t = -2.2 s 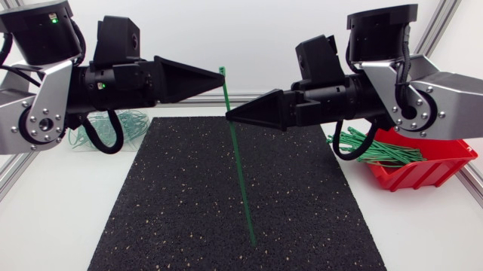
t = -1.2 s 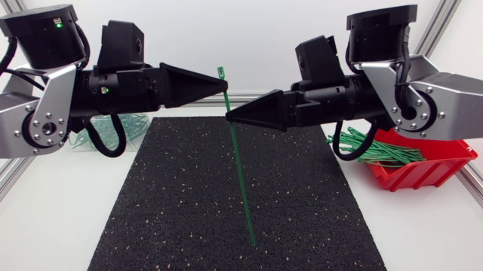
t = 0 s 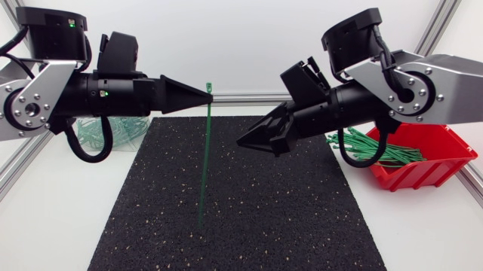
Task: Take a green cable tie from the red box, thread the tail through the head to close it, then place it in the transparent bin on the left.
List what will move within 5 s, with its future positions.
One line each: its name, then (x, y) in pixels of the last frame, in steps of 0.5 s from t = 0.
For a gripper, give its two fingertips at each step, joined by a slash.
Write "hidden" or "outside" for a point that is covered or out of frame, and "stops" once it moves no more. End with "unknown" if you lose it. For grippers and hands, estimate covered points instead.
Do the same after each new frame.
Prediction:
green cable tie: (205, 157) (194, 173) (186, 186) (188, 185) (188, 187) (185, 193) (184, 197) (183, 199) (182, 201) (183, 200) (188, 195)
left gripper: (213, 99)/(212, 98) (207, 114)/(207, 112) (204, 127)/(204, 124) (210, 127)/(210, 125) (213, 129)/(213, 127) (212, 134)/(212, 131) (211, 136)/(211, 134) (211, 139)/(211, 137) stops
right gripper: (237, 143)/(241, 139) (239, 154)/(240, 140) (238, 168)/(237, 144) (219, 194)/(222, 165) (192, 220)/(199, 187) (165, 245)/(176, 209) (160, 258)/(171, 227) (158, 259)/(166, 240) (158, 255)/(162, 245) (160, 249)/(162, 245) (165, 237)/(167, 234)

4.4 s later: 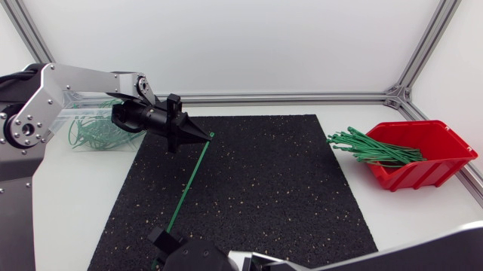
green cable tie: (182, 201) (187, 196) (193, 191) (200, 186) (210, 183) (219, 180) (226, 176) (233, 173) (240, 169) (243, 165) (239, 160)
left gripper: (211, 140)/(211, 138) (213, 141)/(213, 139) (214, 142)/(214, 140) (217, 144)/(217, 142) (223, 146)/(223, 144) (228, 148)/(228, 145) (234, 148)/(234, 146) (235, 145)/(235, 143) (236, 141)/(236, 139) (236, 135)/(236, 133) (233, 127)/(233, 125)
right gripper: (158, 251)/(161, 248) (164, 240)/(166, 236) (169, 228)/(171, 225) (178, 218)/(180, 216) (194, 211)/(195, 209) (208, 205)/(209, 203) (217, 200)/(219, 198) (224, 191)/(226, 191) (231, 181)/(234, 183) (232, 173)/(236, 176) (225, 165)/(228, 169)

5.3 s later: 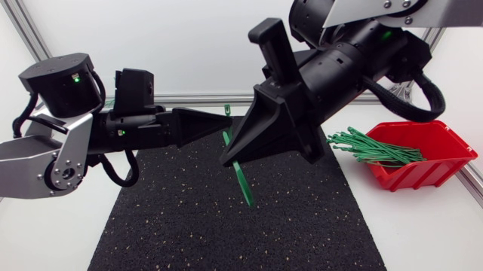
green cable tie: (237, 157) (235, 153) (235, 152) (235, 152) (234, 152) (235, 152) (236, 153) (238, 156) (236, 159) (212, 157) (213, 173)
left gripper: (232, 122)/(232, 120) (230, 121)/(230, 119) (229, 122)/(229, 120) (227, 122)/(227, 119) (226, 121)/(226, 118) (226, 122)/(226, 119) (227, 122)/(227, 119) (230, 126)/(229, 123) (229, 131)/(228, 127) (211, 130)/(210, 126) (215, 149)/(215, 145)
right gripper: (220, 161)/(224, 166) (216, 145)/(219, 149) (214, 132)/(217, 136) (214, 129)/(217, 132) (214, 129)/(217, 133) (214, 127)/(217, 131) (214, 125)/(217, 129) (215, 123)/(218, 127) (213, 118)/(220, 129) (209, 99)/(232, 139) (218, 93)/(240, 138)

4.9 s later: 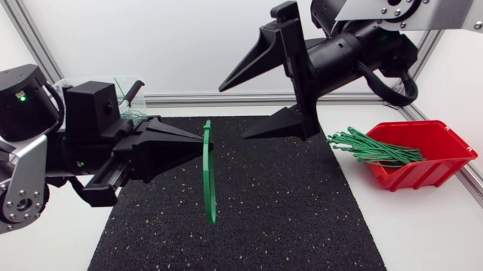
green cable tie: (209, 172) (227, 176) (228, 175) (230, 175) (232, 176) (233, 177) (242, 186) (229, 172) (176, 123) (122, 78) (80, 58)
left gripper: (212, 148)/(212, 144) (228, 155)/(228, 152) (229, 155)/(229, 152) (230, 155)/(230, 152) (232, 155)/(232, 152) (233, 156)/(233, 153) (241, 169)/(241, 166) (228, 157)/(228, 154) (172, 110)/(170, 107) (115, 66)/(112, 64) (70, 44)/(67, 42)
right gripper: (219, 90)/(241, 137) (214, 105)/(234, 140) (220, 123)/(230, 141) (222, 131)/(225, 136) (223, 132)/(226, 137) (225, 133)/(228, 137) (226, 140)/(229, 143) (235, 117)/(247, 124) (262, 106)/(272, 110) (289, 95)/(298, 95) (311, 83)/(318, 84)

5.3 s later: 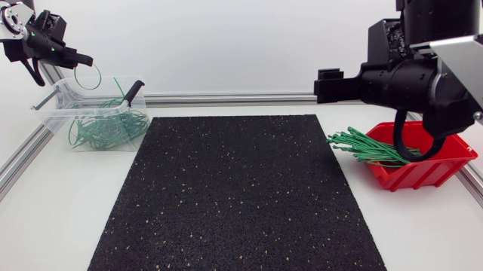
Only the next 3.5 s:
green cable tie: (87, 75) (97, 126) stops
left gripper: (77, 53)/(74, 51) (88, 60)/(57, 57) (91, 40)/(51, 39) (89, 75)/(49, 73) (88, 110)/(47, 108) (88, 132)/(46, 131) (89, 151)/(48, 151) (95, 167)/(54, 166)
right gripper: (315, 87)/(323, 88) (324, 83)/(332, 84) (356, 77)/(367, 77) (378, 99)/(406, 99) (401, 120)/(445, 122) (394, 143)/(436, 144) (384, 158)/(424, 159) (380, 162)/(420, 161)

